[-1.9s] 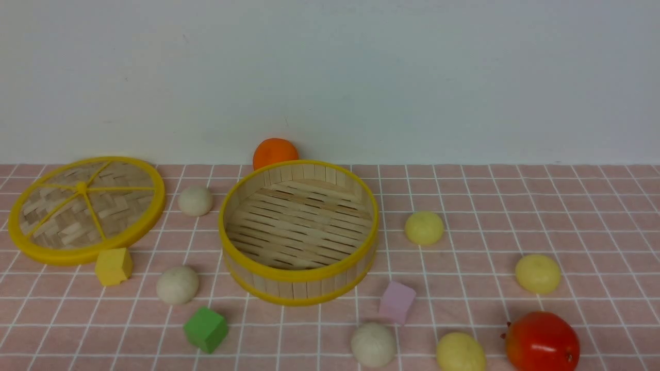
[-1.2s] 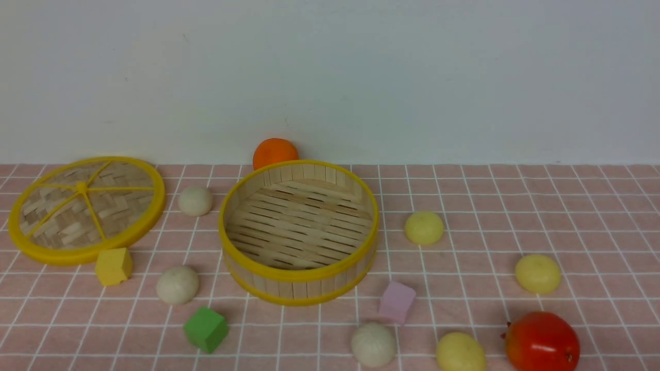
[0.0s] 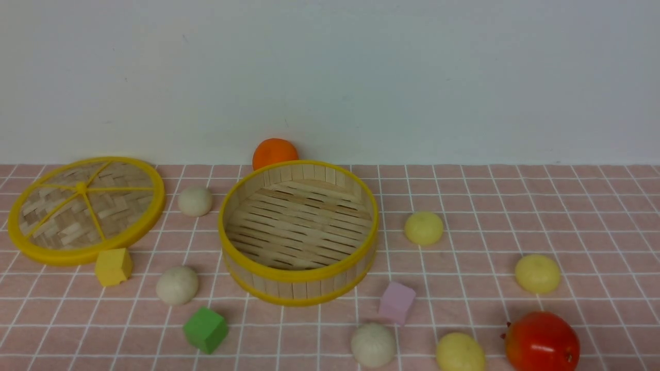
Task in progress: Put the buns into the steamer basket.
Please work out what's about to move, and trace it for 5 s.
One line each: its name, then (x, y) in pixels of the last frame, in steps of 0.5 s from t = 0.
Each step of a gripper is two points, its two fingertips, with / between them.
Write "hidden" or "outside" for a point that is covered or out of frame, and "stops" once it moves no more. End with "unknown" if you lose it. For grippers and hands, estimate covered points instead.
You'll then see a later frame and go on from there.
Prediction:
yellow bun: (537, 274) (537, 274) (537, 274) (537, 274) (537, 274) (537, 274) (537, 276) (501, 246) (408, 221) (335, 233) (329, 243)
robot's right gripper: outside outside outside outside (561, 234)/(583, 237) (529, 258)/(549, 261) (529, 269)/(548, 270) (541, 262)/(543, 262) (393, 212)/(395, 212) (330, 229)/(333, 229) (351, 202)/(374, 202)

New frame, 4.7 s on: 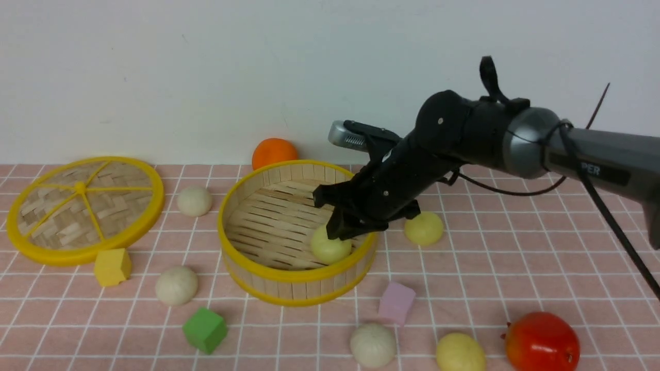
white bun: (373, 344) (373, 344) (373, 344) (373, 344) (374, 345) (375, 349) (370, 322) (360, 275) (327, 207) (281, 235) (278, 250)
robot's right gripper: (329, 234)/(339, 234) (386, 181)/(408, 180) (450, 286)/(469, 284) (413, 309)/(430, 307) (370, 331)/(389, 324) (359, 342)/(377, 337) (360, 346)/(374, 342) (370, 310)/(371, 309) (331, 183)/(332, 183) (286, 242)/(288, 241) (312, 202)/(341, 192)

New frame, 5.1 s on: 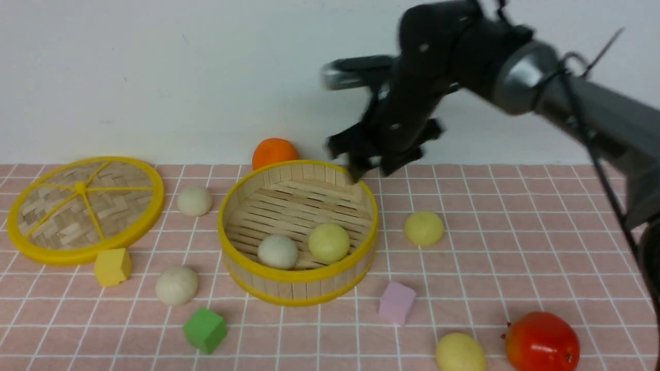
yellow bun: (424, 228) (424, 229) (424, 231) (404, 202) (347, 205) (350, 213) stops
yellow bun: (460, 355) (460, 355) (460, 355) (460, 355) (460, 355) (460, 355) (460, 355) (460, 355) (450, 336) (397, 243) (346, 159)
robot's right gripper: (353, 180)/(383, 171) (417, 202)/(440, 199) (414, 226)/(432, 224) (398, 165)/(400, 165) (348, 201)/(350, 201) (343, 200)/(365, 199) (416, 257)/(438, 254) (450, 348)/(471, 343) (450, 354)/(469, 350) (457, 345)/(459, 345) (343, 148)/(344, 148)

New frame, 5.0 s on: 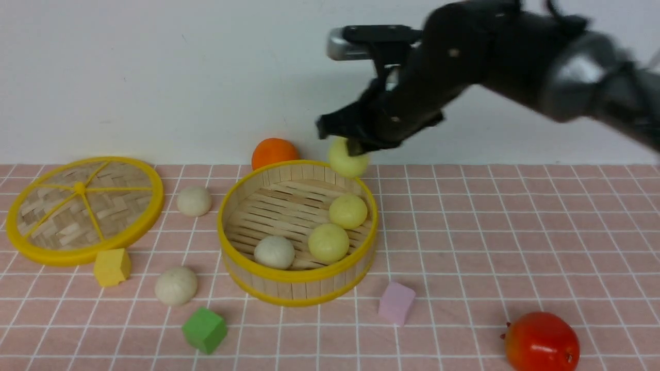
yellow bun: (349, 157) (319, 186) (323, 190) stops
robot's right gripper: (348, 149)/(349, 149) (320, 174)/(322, 174) (314, 163)/(327, 160) (387, 74)/(393, 72) (524, 127)/(524, 127) (567, 184)/(567, 183) outside outside stops

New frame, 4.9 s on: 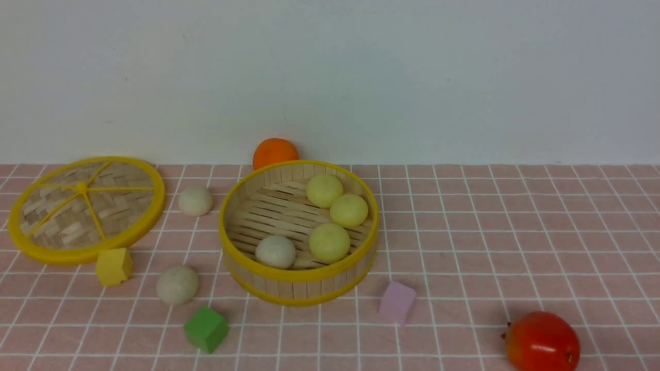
white bun: (177, 284) (177, 284) (177, 284) (177, 284) (177, 268) (177, 247) (188, 225) (235, 208) (240, 224) stops
robot's left gripper: outside (21, 200)/(45, 189) (136, 223)/(156, 218) (158, 254)/(178, 250) (173, 259)/(192, 255) (180, 269)/(191, 267) (187, 180)/(188, 180) (244, 195)/(245, 194) (251, 211)/(264, 208) (182, 136)/(203, 132) (181, 169)/(200, 164)

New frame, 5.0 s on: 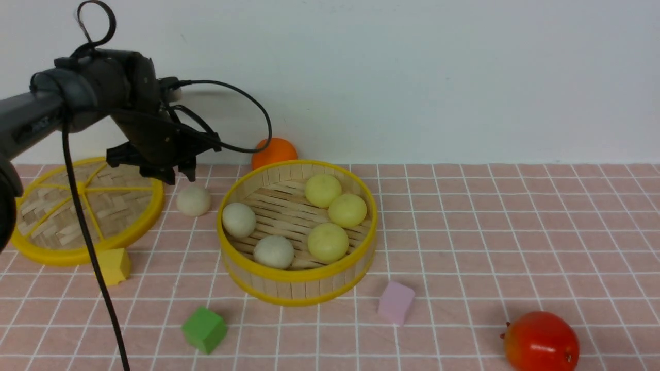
white bun: (195, 200) (193, 202) (232, 159) (265, 165) (279, 200) stops
robot's left gripper: (183, 169)/(202, 164) (194, 182)/(211, 177) (199, 132)/(200, 132) (279, 157)/(280, 157) (265, 159)/(288, 149) (207, 3)/outside (25, 359)/(26, 358) outside (3, 366)/(4, 366) outside outside

